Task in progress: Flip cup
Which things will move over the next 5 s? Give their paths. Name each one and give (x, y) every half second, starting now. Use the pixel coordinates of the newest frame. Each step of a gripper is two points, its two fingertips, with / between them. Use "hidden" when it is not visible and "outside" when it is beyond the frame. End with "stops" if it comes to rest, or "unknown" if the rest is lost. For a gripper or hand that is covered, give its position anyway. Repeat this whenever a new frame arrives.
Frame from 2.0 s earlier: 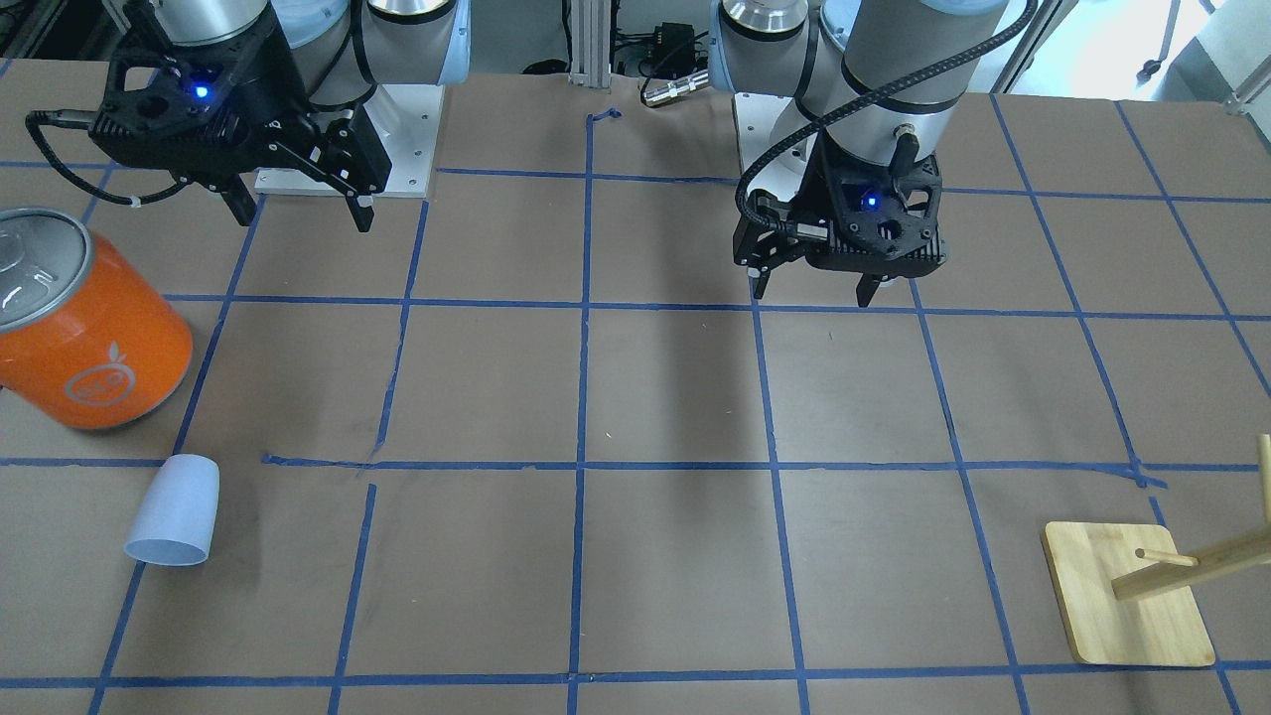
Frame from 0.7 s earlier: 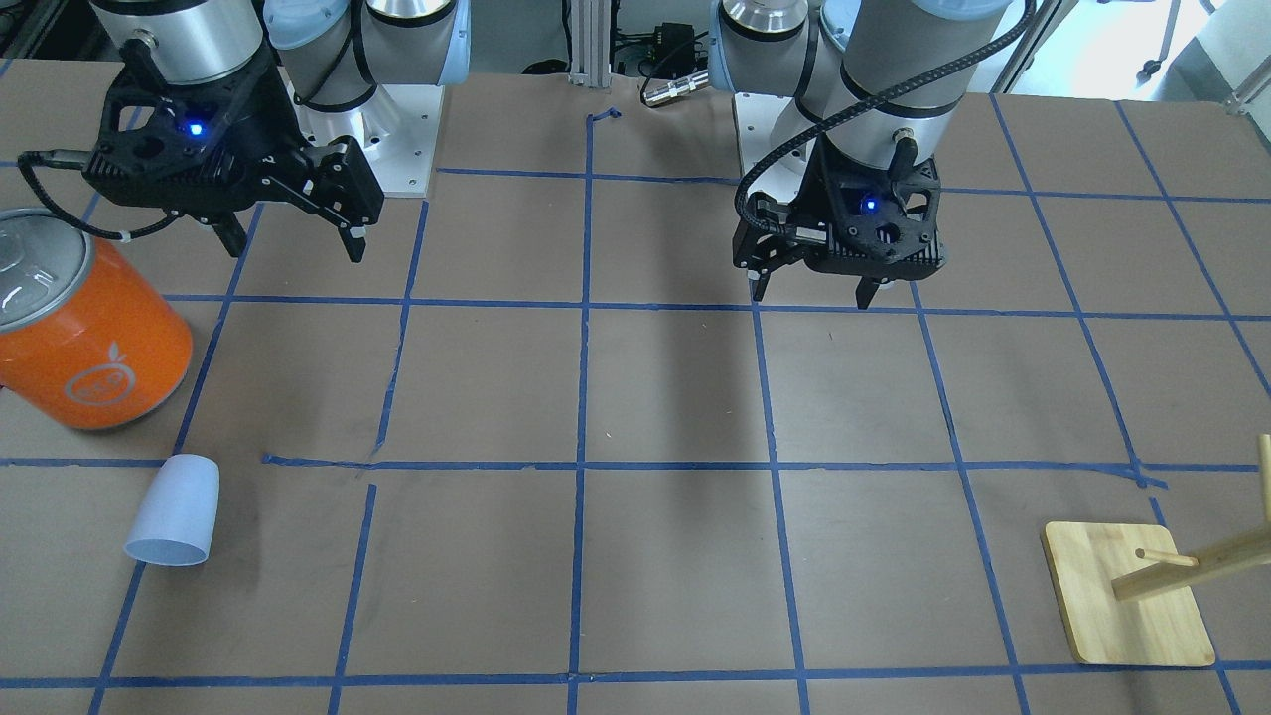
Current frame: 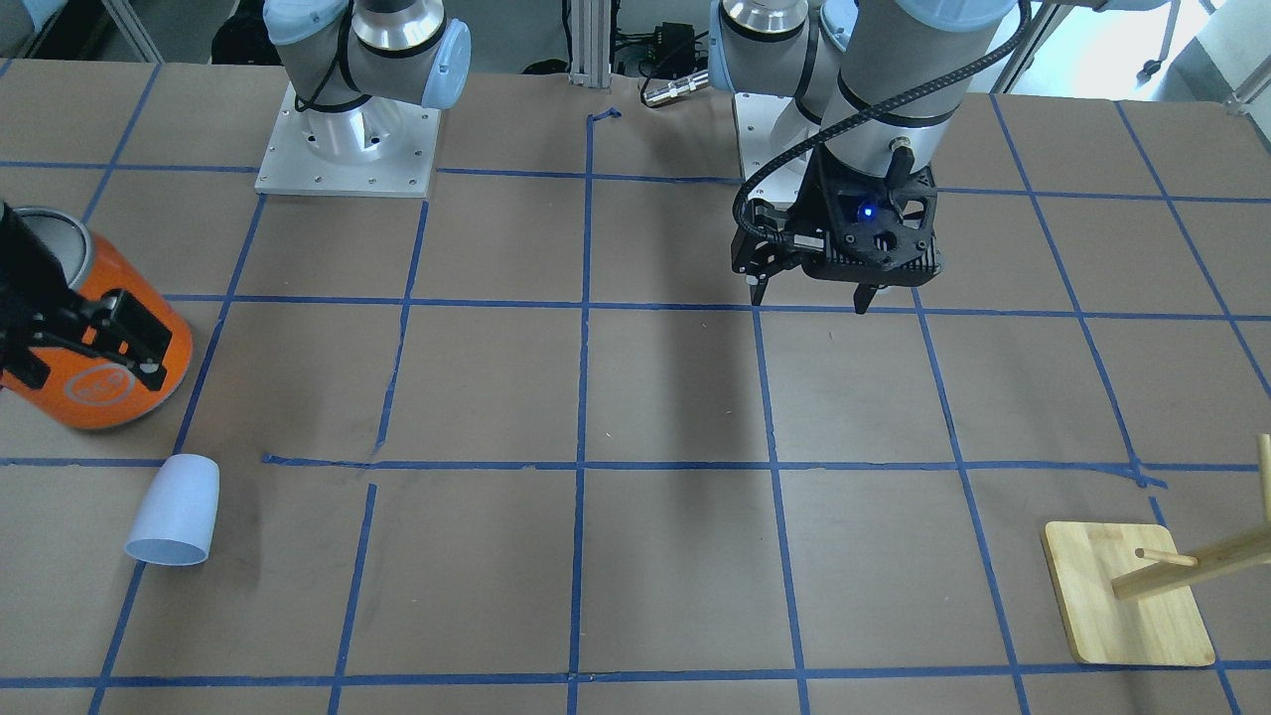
robot's right gripper: (157, 381)/(49, 380) (154, 488)/(53, 490) (179, 506)/(91, 509) (184, 521)/(99, 522) (197, 521)/(116, 519) (203, 539)/(123, 538) (199, 553)/(119, 550) (194, 552)/(115, 544) (193, 555)/(119, 537) (201, 545)/(128, 527) (205, 538)/(141, 521)

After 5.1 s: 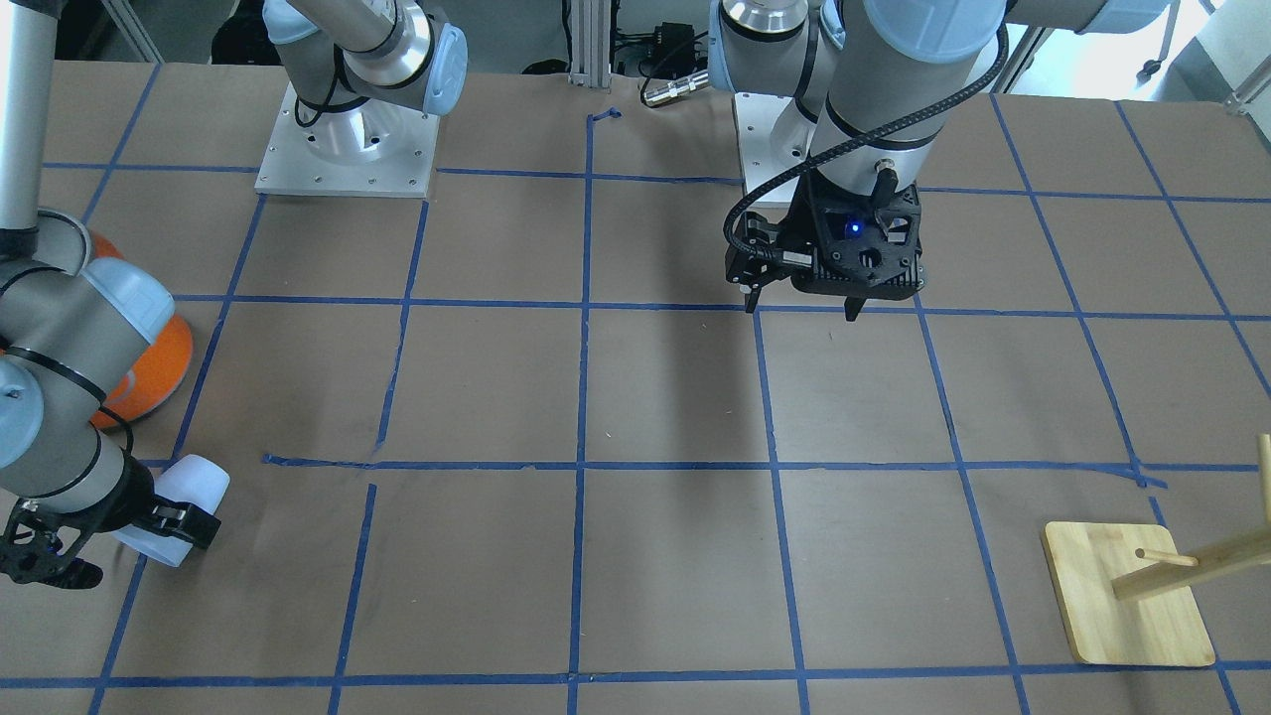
light blue cup: (175, 508) (168, 503) (162, 498) (250, 484) (360, 468) (470, 452) (502, 446) (515, 442) (541, 443) (573, 445) (598, 453)
robot's right gripper: (205, 535)/(146, 520) (184, 521)/(161, 516) (200, 509)/(183, 507) (314, 490)/(296, 491) (428, 462)/(410, 466) (486, 441)/(471, 449) (511, 440)/(499, 452) (527, 440)/(519, 454) (555, 443)/(550, 457) (591, 450)/(589, 464) (613, 455)/(611, 469)

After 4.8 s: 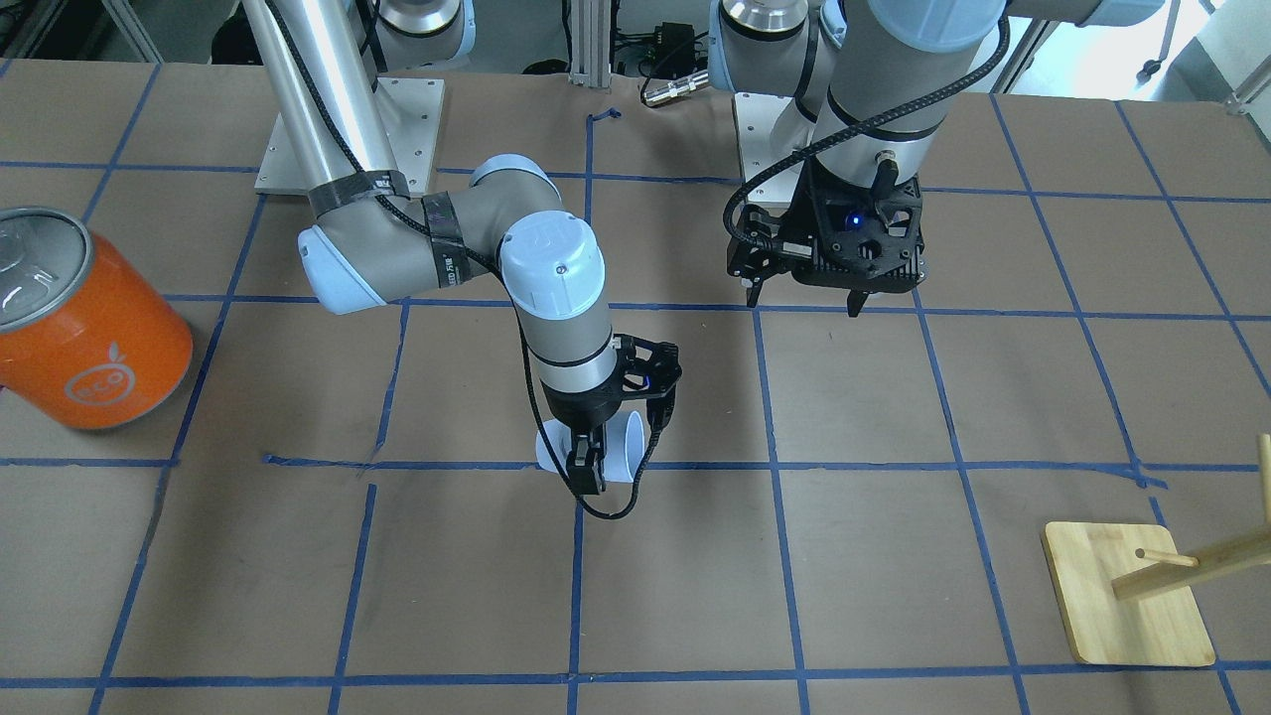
light blue cup: (592, 447) (607, 460) (622, 473) (634, 482) stops
robot's left gripper: (846, 313)/(754, 303) (846, 312)/(754, 302) (846, 312)/(754, 302) (846, 312)/(754, 302) (846, 313)/(754, 302) (846, 313)/(754, 302) (846, 313)/(754, 303) (844, 314)/(753, 304) (838, 325)/(748, 315) (824, 375)/(737, 357) (781, 431)/(705, 396)
robot's right gripper: (603, 453)/(601, 467) (624, 466)/(623, 480) (633, 477)/(632, 492) (642, 454)/(639, 504) (643, 450)/(640, 505) (641, 435)/(634, 489) (564, 396)/(546, 448) (460, 342)/(401, 389) (398, 291)/(287, 321) (375, 264)/(263, 276) (377, 269)/(267, 270)

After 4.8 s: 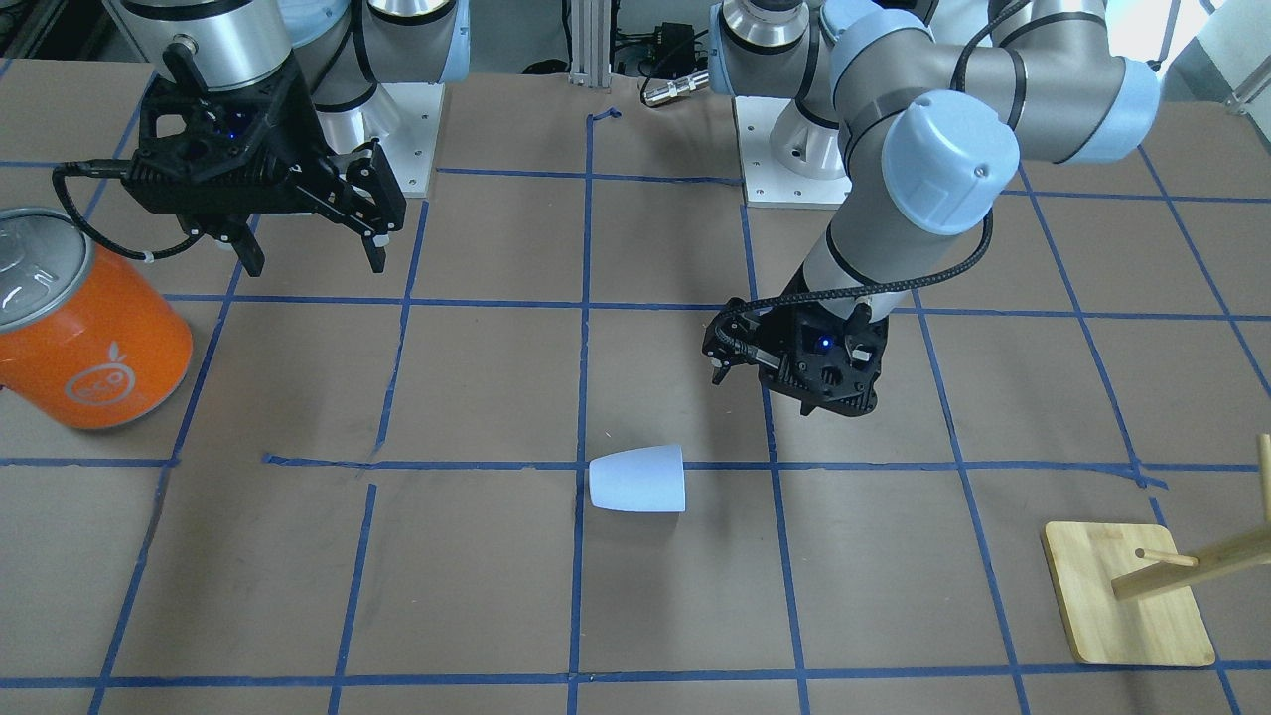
light blue cup: (638, 481) (638, 481) (638, 481) (638, 480) (641, 479) (644, 477) (685, 481) (763, 491) (860, 518) (929, 540) (918, 545)
robot's left gripper: (799, 408)/(718, 380) (751, 456)/(681, 418) (723, 488)/(660, 452) (688, 496)/(631, 463) (659, 490)/(614, 462) (632, 474)/(621, 468) (635, 465)/(630, 462) (741, 482)/(733, 480) (882, 518)/(874, 516) (901, 537)/(893, 535) (893, 548)/(885, 547)

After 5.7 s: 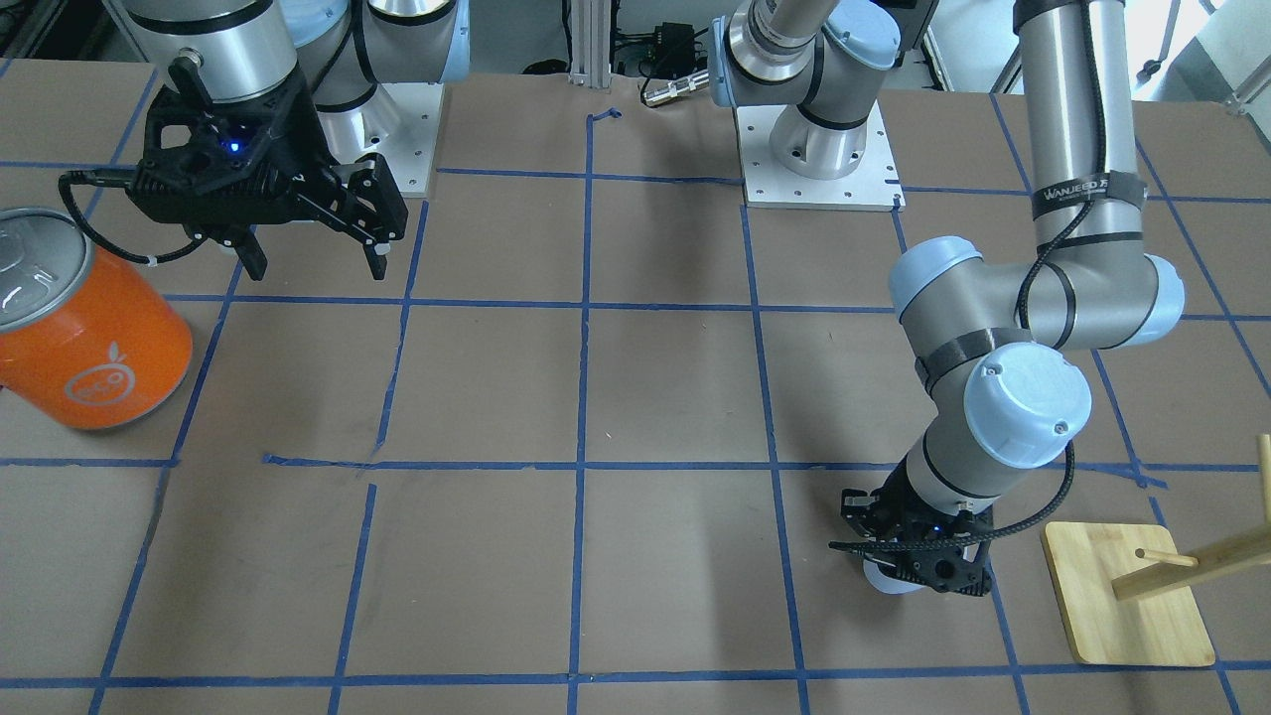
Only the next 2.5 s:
robot's left gripper: (877, 558)/(870, 556) (881, 564)/(862, 559) (928, 563)/(867, 550) (987, 401)/(906, 385) (933, 264)/(842, 256) (933, 277)/(836, 277)

